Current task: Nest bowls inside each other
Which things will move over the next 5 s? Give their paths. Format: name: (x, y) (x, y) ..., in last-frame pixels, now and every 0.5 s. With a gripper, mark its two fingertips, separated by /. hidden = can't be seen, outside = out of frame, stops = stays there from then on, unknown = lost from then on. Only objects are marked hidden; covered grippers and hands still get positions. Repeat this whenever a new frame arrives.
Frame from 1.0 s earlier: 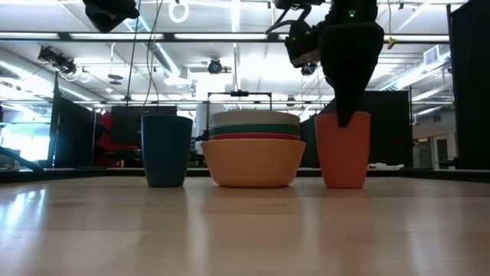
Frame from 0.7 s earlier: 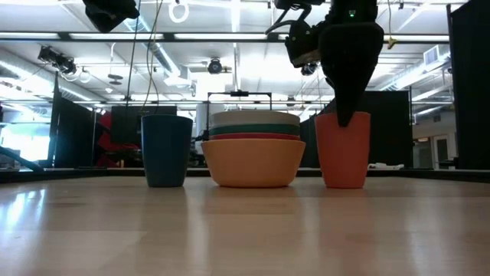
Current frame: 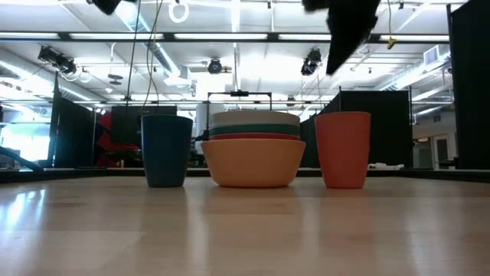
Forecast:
robot's left gripper: outside outside (123, 13)/(123, 13) (118, 20)/(118, 20) (107, 17)/(107, 17) (108, 22)/(108, 22) (114, 36)/(114, 36) (121, 50)/(121, 50) (124, 71)/(124, 71) stops
robot's right gripper: (329, 71)/(329, 71) (342, 45)/(342, 45) (350, 57)/(350, 57) (362, 47)/(362, 47) (386, 35)/(386, 35) (394, 21)/(394, 21) (394, 38)/(394, 38) (385, 60)/(385, 60) (384, 63)/(384, 63) stops

